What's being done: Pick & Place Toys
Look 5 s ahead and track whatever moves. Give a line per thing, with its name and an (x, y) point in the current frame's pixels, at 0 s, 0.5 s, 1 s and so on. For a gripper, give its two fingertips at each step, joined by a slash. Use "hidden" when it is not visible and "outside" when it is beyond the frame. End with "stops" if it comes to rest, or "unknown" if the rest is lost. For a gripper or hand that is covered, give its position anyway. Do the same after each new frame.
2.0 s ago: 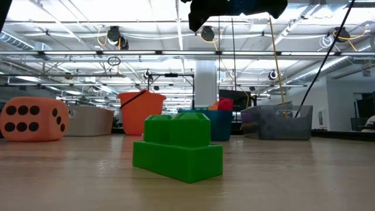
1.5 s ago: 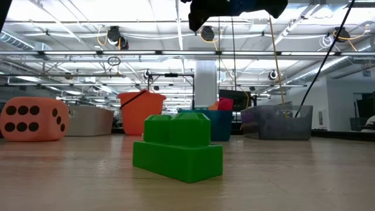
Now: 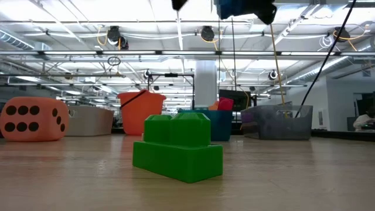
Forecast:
blue toy block: (233, 5) (217, 39) (201, 72) (192, 96) (191, 103) (190, 106) (189, 109) stops
robot's right gripper: (234, 5)/(233, 18) (214, 51)/(217, 59) (194, 76)/(197, 81) (194, 95)/(198, 99) (193, 94)/(198, 100) (172, 42)/(180, 58) outside/(180, 1) outside outside (169, 127)/(199, 145) (199, 165)/(219, 165)

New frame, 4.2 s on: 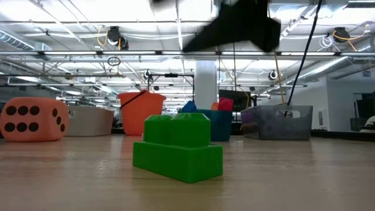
green toy block: (178, 149) (181, 148) (186, 146) (168, 41) (202, 48) (202, 84) (201, 97) (203, 106) stops
robot's left gripper: outside outside outside outside outside outside outside outside outside outside (176, 31)/(193, 11)
robot's right gripper: (159, 7)/(184, 51) (184, 161)/(212, 168) (201, 165)/(215, 164) (180, 59)/(187, 68) (204, 50)/(209, 53) (206, 85)/(211, 87) (206, 97)/(212, 98) (205, 97)/(216, 100) (188, 68)/(199, 78) outside outside

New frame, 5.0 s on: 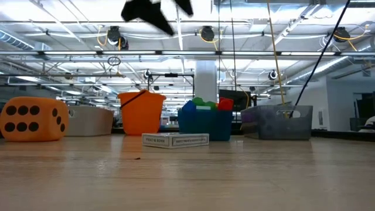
white playing card box: (175, 141) (175, 141) (175, 141) (175, 141) (175, 141) (175, 141) (175, 141) (158, 124) (130, 62) (101, 46) (80, 68)
robot's left gripper: (176, 31)/(193, 11) (181, 56)/(201, 39) (177, 87)/(204, 73) (171, 114)/(203, 106) (163, 130)/(194, 131) (161, 143)/(193, 145) (156, 144)/(188, 146) (148, 131)/(172, 131) (130, 55)/(151, 47) (86, 46)/(106, 46) (73, 69)/(94, 73)
robot's right gripper: outside outside outside outside outside outside outside outside outside outside outside/(251, 2)

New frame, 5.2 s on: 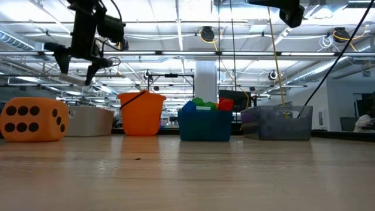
white playing card box: (74, 80) hidden (80, 106) (81, 106) hidden hidden hidden hidden hidden hidden hidden
robot's left gripper: (65, 77)/(86, 83) (64, 91)/(83, 98) (71, 104)/(90, 111) (76, 106)/(95, 113) (74, 107)/(94, 114) (75, 108)/(94, 114) (74, 108)/(96, 114) (82, 97)/(101, 98) (95, 65)/(113, 54) (88, 45)/(109, 26) outside
robot's right gripper: outside/(249, 4) outside/(243, 17) (241, 1)/(244, 24) (241, 1)/(244, 24) (241, 1)/(244, 24) (241, 1)/(244, 24) outside/(244, 23) stops

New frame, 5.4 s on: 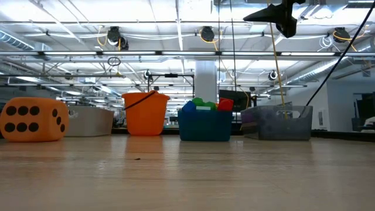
robot's left gripper: outside outside outside outside outside outside (68, 32)/(60, 11) (55, 57)/(44, 48) (39, 57)/(17, 45) (42, 66)/(21, 53) (43, 90)/(19, 83)

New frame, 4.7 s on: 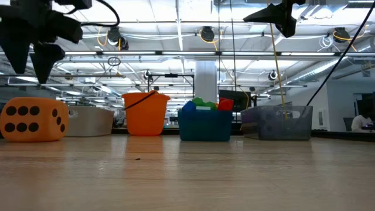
large orange die: (34, 119) (34, 119) (34, 119) (34, 119) (34, 119) (36, 119) (37, 118) (42, 119) stops
robot's left gripper: (39, 82)/(16, 72) (43, 96)/(18, 91) (48, 96)/(27, 92) (44, 97)/(45, 92) (29, 96)/(66, 94) (18, 106)/(61, 104) (23, 113)/(66, 109) (30, 117)/(71, 111) (17, 123)/(59, 122) (36, 120)/(71, 116) (39, 120)/(70, 117)

